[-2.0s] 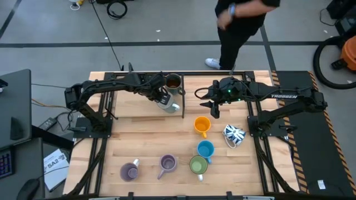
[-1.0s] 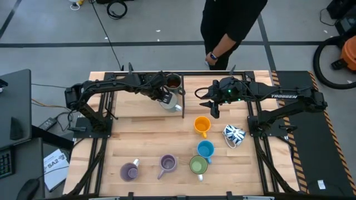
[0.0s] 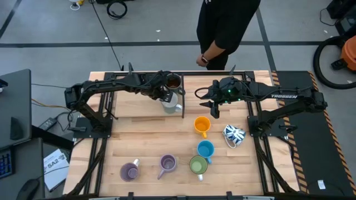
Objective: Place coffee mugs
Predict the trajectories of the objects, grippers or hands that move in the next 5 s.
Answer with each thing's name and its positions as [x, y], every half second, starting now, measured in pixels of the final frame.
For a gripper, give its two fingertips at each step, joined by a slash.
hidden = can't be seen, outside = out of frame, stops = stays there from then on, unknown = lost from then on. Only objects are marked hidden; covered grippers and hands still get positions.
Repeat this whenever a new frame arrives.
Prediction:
yellow mug: [202, 126] [202, 126] [202, 126] [202, 126] [202, 126] [202, 126] [201, 126] [202, 128] [204, 132] [193, 129] [182, 127]
robot's left gripper: [162, 97]/[167, 98] [166, 94]/[171, 95] [164, 92]/[169, 93] [158, 95]/[162, 98] [155, 116]/[157, 121] [157, 122]/[159, 128] [158, 124]/[160, 129] [159, 124]/[161, 129] [159, 123]/[161, 129] [157, 122]/[159, 128] [143, 123]/[145, 129]
robot's right gripper: [200, 104]/[200, 99] [200, 104]/[200, 99] [200, 104]/[200, 99] [200, 105]/[200, 100] [202, 109]/[204, 105] [206, 118]/[209, 114] [205, 123]/[208, 119] [203, 127]/[206, 124] [202, 129]/[203, 128] [196, 129]/[197, 128] [185, 124]/[185, 123]

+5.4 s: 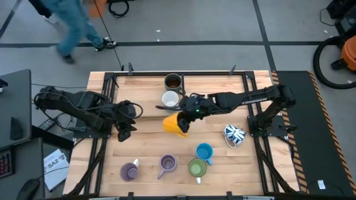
yellow mug: [174, 124] [161, 134] [164, 138] [168, 138] [168, 137] [165, 135] stops
robot's left gripper: [135, 124]/[136, 130] [127, 121]/[128, 127] [127, 120]/[128, 126] [127, 121]/[128, 126] [127, 120]/[128, 126] [127, 120]/[128, 126] [127, 119]/[129, 125] [128, 118]/[129, 124] [130, 115]/[132, 120] [138, 119]/[142, 124] [148, 125]/[153, 129]
robot's right gripper: [175, 119]/[175, 118] [160, 128]/[160, 127] [165, 132]/[165, 131] [168, 133]/[168, 131] [167, 132]/[168, 130] [167, 131]/[168, 128] [165, 129]/[167, 124] [163, 123]/[164, 118] [187, 121]/[188, 115] [199, 126]/[200, 121] [202, 128]/[203, 123]

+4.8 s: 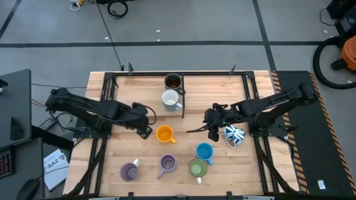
yellow mug: [165, 134] [165, 134] [165, 134] [165, 134] [164, 135] [161, 129] [157, 119] [154, 106] [152, 91] [151, 83] [154, 85]
robot's left gripper: [143, 122]/[147, 127] [153, 126]/[157, 130] [156, 126]/[161, 130] [157, 128]/[162, 132] [159, 129]/[160, 131] [158, 127]/[159, 127] [155, 117]/[156, 118] [147, 98]/[148, 99] [143, 79]/[143, 80] [148, 80]/[149, 81] [150, 82]/[151, 82]

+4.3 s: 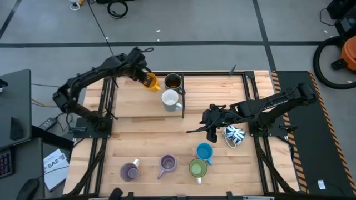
yellow mug: [150, 82] [153, 84] [156, 86] stops
robot's left gripper: [146, 79]/[147, 79] [149, 82]/[150, 82] [151, 82]/[152, 83] [151, 83]/[153, 83] [151, 83]/[153, 84] [150, 82]/[154, 84] [150, 78]/[154, 80] [147, 79]/[151, 82] [143, 110]/[147, 114] [128, 152]/[134, 154] [119, 174]/[126, 175]

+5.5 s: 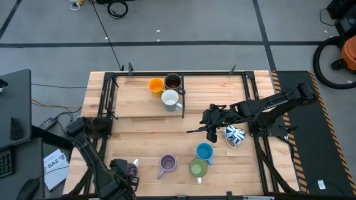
purple mug with white handle: [130, 171] [130, 171] [130, 171] [130, 171] hidden hidden [166, 131] [162, 125] [158, 116] [155, 109] [151, 109]
robot's left gripper: [114, 177]/[121, 179] [114, 172]/[121, 173] [118, 173]/[125, 175] [120, 171]/[125, 172] [126, 157]/[127, 157] [142, 132]/[142, 133] [166, 124]/[166, 125] [166, 118]/[166, 119] [156, 104]/[156, 105] [155, 99]/[155, 100] [150, 103]/[150, 104]

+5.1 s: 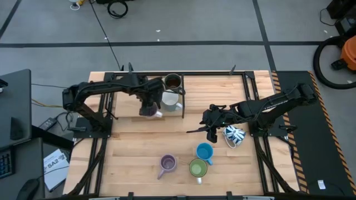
purple mug with white handle: [150, 111] [152, 104] [154, 104] [154, 104] [154, 103] [154, 103] [154, 103] [154, 103] hidden hidden [154, 103]
robot's left gripper: [152, 102]/[152, 103] [155, 97]/[155, 97] [156, 98]/[156, 98] [157, 97]/[157, 98] [156, 94]/[156, 96] [156, 93]/[156, 97] [157, 92]/[156, 97] [159, 87]/[159, 91] [159, 103]/[159, 107] [175, 130]/[173, 136] [181, 149]/[179, 154]
robot's right gripper: [199, 129]/[200, 124] [198, 129]/[199, 124] [198, 129]/[199, 124] [198, 129]/[199, 124] [198, 129]/[199, 124] [198, 129]/[199, 124] [198, 129]/[199, 124] [198, 129]/[199, 124] [199, 129]/[199, 124] [200, 132]/[201, 127] [202, 137]/[202, 132]

